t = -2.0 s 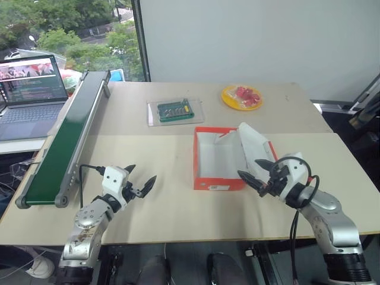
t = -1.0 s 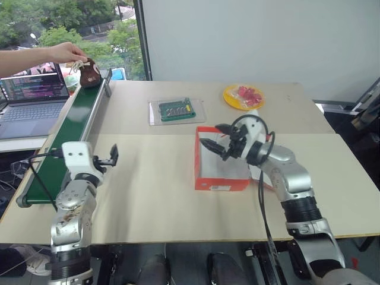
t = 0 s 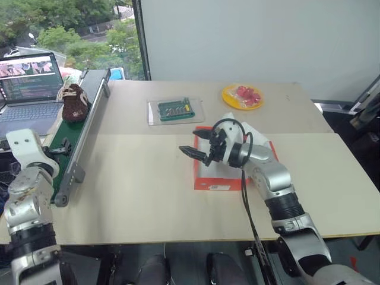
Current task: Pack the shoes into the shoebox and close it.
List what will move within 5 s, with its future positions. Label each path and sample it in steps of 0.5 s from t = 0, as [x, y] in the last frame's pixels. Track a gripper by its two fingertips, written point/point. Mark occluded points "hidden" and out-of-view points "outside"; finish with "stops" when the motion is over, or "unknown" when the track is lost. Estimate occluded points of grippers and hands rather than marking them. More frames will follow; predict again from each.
brown shoe with white laces: [75, 104] [64, 121] [58, 139] [75, 127] [139, 114] [199, 110] [218, 108] [241, 114] [236, 148] [238, 152] [240, 157]
orange shoebox with hinged lid: [234, 158] [233, 157] [236, 157] [237, 158] [236, 157] [234, 157] [234, 157] [234, 156] [236, 157] [240, 158] [245, 159]
left gripper: [37, 140]/[66, 138] [45, 129]/[69, 131] [49, 132]/[69, 135] [63, 122]/[78, 126] [126, 112]/[140, 116] [187, 110]/[199, 115] [186, 108]/[198, 112] [136, 110]/[150, 112] [150, 122]/[164, 126] [140, 123]/[155, 126] [131, 124]/[146, 126]
right gripper: [192, 132]/[179, 147] [191, 132]/[178, 148] [194, 134]/[180, 150] [195, 135]/[182, 150] [208, 116]/[198, 124] [221, 99]/[217, 103] [230, 97]/[226, 100] [250, 99]/[247, 103] [241, 127]/[237, 132] [240, 120]/[230, 125] [240, 112]/[224, 118]

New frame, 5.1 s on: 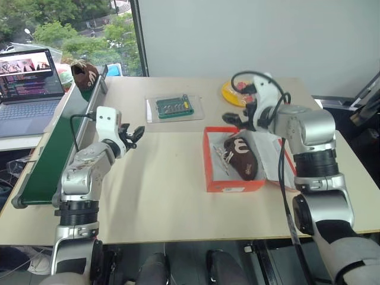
brown shoe with white laces: [85, 77] [78, 93] [71, 109] [66, 123] [78, 122] [116, 112] [169, 107] [204, 104] [214, 98] [235, 100] [232, 142]
left gripper: [129, 124]/[144, 126] [97, 129]/[117, 131] [68, 136]/[94, 137] [54, 138]/[82, 140] [65, 131]/[88, 134] [100, 116]/[119, 120] [153, 114]/[168, 117] [187, 112]/[201, 116] [180, 107]/[196, 110] [144, 100]/[167, 103] [146, 111]/[168, 113]
right gripper: [240, 111]/[223, 116] [216, 112]/[197, 121] [197, 127]/[181, 140] [189, 136]/[175, 151] [193, 134]/[178, 147] [202, 117]/[190, 121] [212, 105]/[208, 98] [218, 98]/[217, 85] [224, 96]/[224, 90] [243, 95]/[241, 90] [239, 131]/[236, 129]

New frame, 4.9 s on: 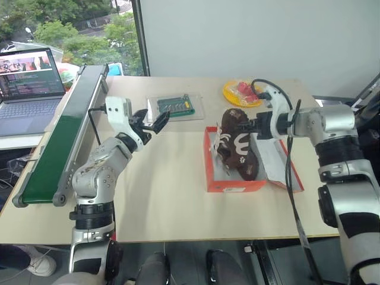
brown shoe with white laces: [233, 138] [228, 153] [226, 163] stops
orange shoebox with hinged lid: [247, 159] [247, 160] [248, 162] [245, 161] [247, 160] [249, 160] [249, 160] [248, 160] [245, 157] [242, 153] [235, 154]
left gripper: [147, 109]/[169, 112] [142, 116]/[164, 117] [141, 119]/[163, 122] [146, 123]/[168, 125] [153, 119]/[176, 125] [186, 132]/[199, 151] [197, 138]/[205, 160] [188, 131]/[197, 154] [185, 130]/[194, 152] [182, 128]/[191, 151] [179, 128]/[189, 150]
right gripper: [241, 127]/[238, 125] [233, 142]/[230, 141] [230, 147]/[227, 151] [217, 146]/[216, 159] [217, 128]/[213, 132] [265, 134]/[262, 137] [261, 201]/[259, 202] [267, 191]/[265, 193] [270, 176]/[268, 179] [273, 162]/[270, 165] [260, 147]/[258, 150]

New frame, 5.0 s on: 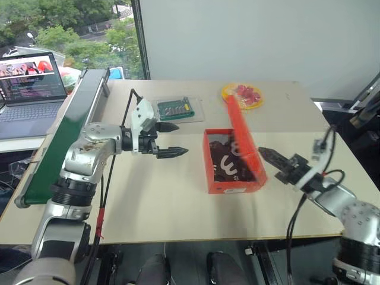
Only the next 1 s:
left gripper: [179, 128]/[189, 150] [179, 129]/[189, 151] [174, 138]/[185, 158]
right gripper: [260, 147]/[258, 150] [217, 144]/[214, 147] [223, 148]/[216, 154]

